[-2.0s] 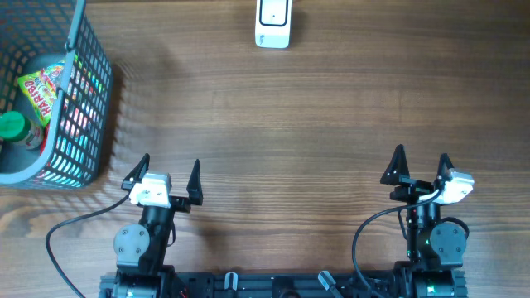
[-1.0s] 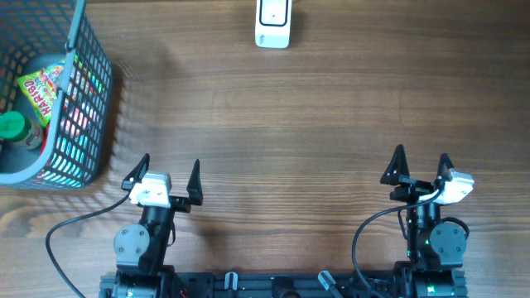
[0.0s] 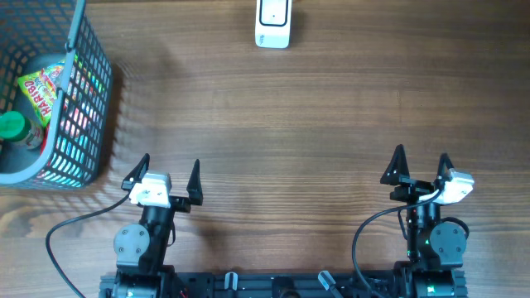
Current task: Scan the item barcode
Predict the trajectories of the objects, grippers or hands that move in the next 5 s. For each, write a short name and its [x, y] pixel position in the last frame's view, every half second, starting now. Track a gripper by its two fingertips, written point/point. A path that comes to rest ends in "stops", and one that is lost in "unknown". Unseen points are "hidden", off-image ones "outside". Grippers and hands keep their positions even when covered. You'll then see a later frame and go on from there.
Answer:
robot's left gripper: [150, 155]/[195, 160] [151, 154]/[195, 160] [162, 144]/[207, 160] [194, 123]/[229, 136] [34, 71]/[75, 30] outside outside/[9, 107] outside/[10, 101] [15, 146]/[28, 111] [21, 145]/[32, 124] outside

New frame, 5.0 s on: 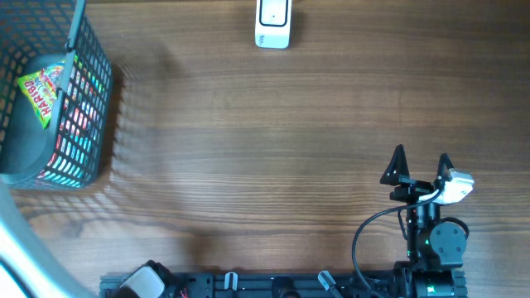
green-lidded jar: hidden [145, 30] hidden [287, 124] hidden hidden [284, 138] stops
Haribo candy bag: [56, 89] [56, 89] [56, 89] [56, 89] [56, 89] [56, 89] [56, 89] [56, 89] [57, 89] [47, 83] [43, 68]
robot's left gripper: outside [151, 47]/[178, 34] [282, 102]/[306, 100] [274, 127]/[295, 115] [262, 147]/[295, 132] [157, 46]/[206, 12] [26, 106]/[34, 59] [66, 111]/[72, 73] [67, 106]/[72, 73] [64, 101]/[64, 101] outside

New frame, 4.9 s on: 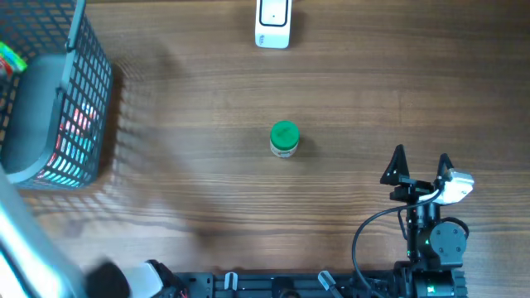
Haribo candy bag: [2, 60] [207, 103] [246, 156] [240, 155] stops
small pink packet: [77, 120] [77, 120] [77, 120] [77, 120] [77, 120] [77, 120] [77, 120] [68, 115] [21, 92] [137, 41] [317, 94]
robot's left gripper: outside [193, 105]/[193, 104] [243, 159]/[244, 158] [210, 156]/[244, 129] outside [40, 122]/[62, 85] [62, 119]/[86, 87] [83, 127]/[96, 112] [43, 110]/[53, 94] [100, 32]/[118, 16] [336, 93]/[358, 93]

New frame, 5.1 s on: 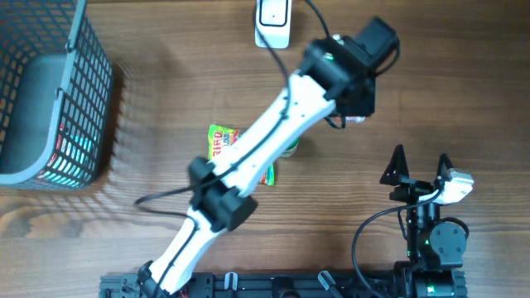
small pink packet: [354, 110] [339, 131] [320, 137] stops
light teal wipes packet: [66, 161] [66, 161] [66, 161] [66, 161] [66, 161] [66, 161] [66, 161] [67, 159] [70, 151] [73, 138] [72, 127]
red stick sachet: [54, 149] [54, 149] [54, 149] [54, 149] [54, 149] [54, 149] hidden hidden hidden [50, 161] hidden
robot's left gripper: [341, 107]/[361, 108] [330, 131]/[346, 132] [312, 133]/[351, 134] [245, 12]/[300, 1] [10, 92]/[35, 46] [49, 147]/[66, 110] [68, 153]/[82, 124] [60, 178]/[81, 145] [72, 164]/[72, 164] [31, 141]/[40, 127] [56, 153]/[81, 121]

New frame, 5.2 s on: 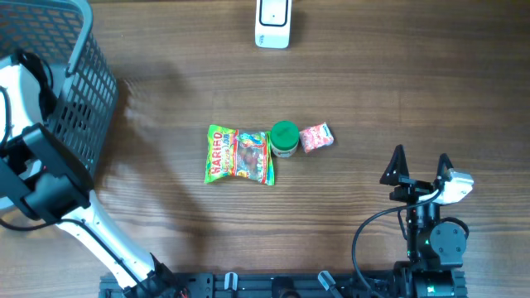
light teal wipes packet: [71, 123] [71, 123] [71, 123] [68, 121] [54, 112] [40, 103] hidden hidden [245, 117] stops
robot's left gripper: [63, 161]/[86, 130] [60, 178]/[86, 150] [65, 180]/[75, 170] [61, 171]/[61, 171] [22, 112]/[22, 111] [27, 96]/[27, 96] [139, 62]/[140, 62] [242, 73]/[242, 72] [253, 107]/[253, 107] [223, 99]/[262, 87] [21, 72]/[57, 21]

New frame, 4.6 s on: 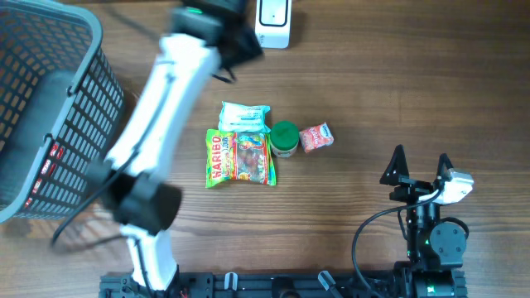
red stick sachet: [45, 172] [45, 172] [45, 172] [45, 172] [46, 172] hidden [5, 107] [73, 144] [74, 141] [75, 139] [76, 137]
robot's left gripper: [204, 67]/[245, 51] [6, 94]/[33, 39] [46, 169]/[35, 129] [60, 186]/[43, 151] [58, 186]/[44, 155] [53, 178]/[53, 178] outside [68, 67]/[70, 58] outside [46, 131]/[49, 90] [67, 137]/[79, 102]

